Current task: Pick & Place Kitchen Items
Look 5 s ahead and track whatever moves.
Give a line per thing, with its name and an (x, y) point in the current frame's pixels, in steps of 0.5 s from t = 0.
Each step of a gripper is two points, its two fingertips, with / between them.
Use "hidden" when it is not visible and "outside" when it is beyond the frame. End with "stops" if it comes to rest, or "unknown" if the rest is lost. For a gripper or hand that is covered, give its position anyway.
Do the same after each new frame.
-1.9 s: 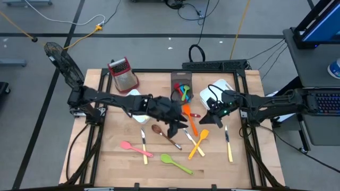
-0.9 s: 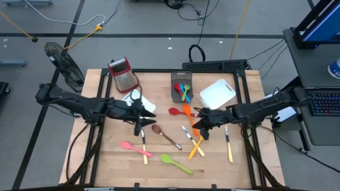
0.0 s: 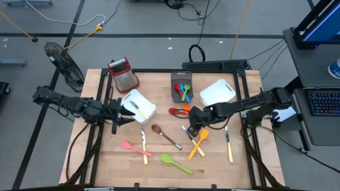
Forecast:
orange silicone spoon: (190, 119) (190, 119) (190, 119) (190, 119) (188, 120) (184, 122) (182, 117) (182, 102) (182, 93) (182, 90) (181, 90)
robot's left gripper: (135, 115)/(135, 120) (135, 114)/(134, 120) (134, 115)/(134, 120) (134, 115)/(134, 120) (134, 115)/(134, 120) (134, 114)/(134, 119) (134, 114)/(134, 119) (135, 113)/(134, 118) (134, 107)/(135, 112) stops
robot's right gripper: (191, 127)/(194, 123) (192, 127)/(196, 123) (192, 129)/(197, 125) (193, 129)/(198, 126) (194, 127)/(195, 127) (192, 130)/(193, 130) (184, 128)/(184, 128) (185, 107)/(186, 108) (181, 96)/(182, 96) (180, 90)/(181, 91) (179, 88)/(181, 92)

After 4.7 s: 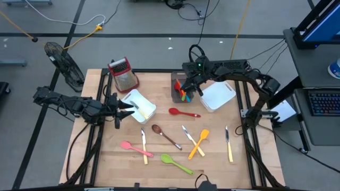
robot's right gripper: (180, 90)/(181, 92) (179, 88)/(181, 91) (181, 97)/(181, 97) (191, 125)/(192, 125) (201, 135)/(202, 135) (198, 140)/(202, 140) (200, 143)/(205, 145) (200, 142)/(205, 144) (200, 139)/(204, 141) (199, 138)/(204, 141) (198, 141)/(202, 143)

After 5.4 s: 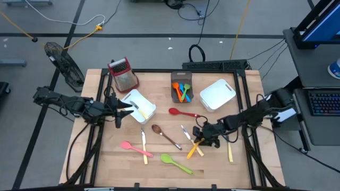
yellow silicone spatula: (197, 143) (195, 141) (195, 138) (190, 133) (185, 127) (181, 118) (180, 113) stops
robot's left gripper: (133, 106)/(134, 111) (133, 106)/(134, 111) (133, 106)/(134, 111) (133, 106)/(134, 111) (135, 106)/(136, 110) (141, 109)/(141, 113) (156, 114)/(155, 118) (175, 121)/(175, 124) (182, 119)/(183, 122) (187, 125)/(188, 128) (188, 126)/(189, 129)
robot's right gripper: (194, 143)/(198, 146) (194, 136)/(197, 138) (195, 135)/(195, 136) (189, 132)/(189, 132) (182, 125)/(182, 125) (177, 113)/(177, 113) stops

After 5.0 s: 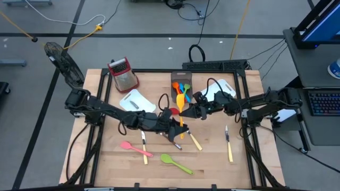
yellow silicone spatula: (181, 115) (181, 115) (181, 115) (181, 114) (181, 111) (181, 108) (179, 102) (177, 96) (180, 91) (184, 91) (182, 86)
robot's left gripper: (188, 126)/(189, 129) (188, 123)/(189, 126) (188, 122)/(189, 125) (188, 122)/(189, 124) (187, 123)/(187, 123) (187, 121)/(187, 121) (183, 117)/(184, 118) (183, 109)/(183, 109) (183, 100)/(183, 100) (190, 99)/(190, 99) (189, 95)/(190, 94)
robot's right gripper: (179, 114)/(179, 114) (179, 114)/(179, 114) (179, 116)/(179, 115) (179, 112)/(179, 112) (179, 110)/(179, 110) (180, 112)/(179, 112) (186, 121)/(184, 119) (198, 114)/(196, 112) (203, 112)/(201, 110) stops

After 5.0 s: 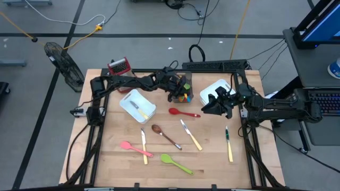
robot's left gripper: (189, 95)/(190, 94) (188, 99)/(192, 95) (192, 101)/(195, 96) (190, 109)/(192, 107) (169, 126)/(174, 128) (150, 142)/(158, 141) (150, 146)/(157, 145) (150, 143)/(157, 142) (151, 143)/(158, 141) (162, 153)/(168, 149) (162, 154)/(168, 149)
robot's right gripper: (204, 111)/(202, 110) (204, 111)/(202, 109) (203, 110)/(201, 109) (203, 110)/(201, 109) (205, 110)/(203, 108) (205, 110)/(203, 108) (205, 110)/(203, 108) (205, 110)/(203, 108) (205, 109)/(203, 107) (215, 105)/(212, 102) (212, 105)/(211, 102)

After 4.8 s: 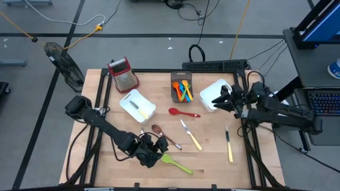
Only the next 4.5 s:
robot's left gripper: (162, 154)/(168, 149) (162, 154)/(167, 148) (153, 152)/(159, 146) (143, 154)/(150, 149) (141, 155)/(147, 150) (142, 156)/(149, 151) (142, 155)/(149, 150) (141, 155)/(148, 150) (142, 153)/(145, 151) (143, 152)/(144, 151)

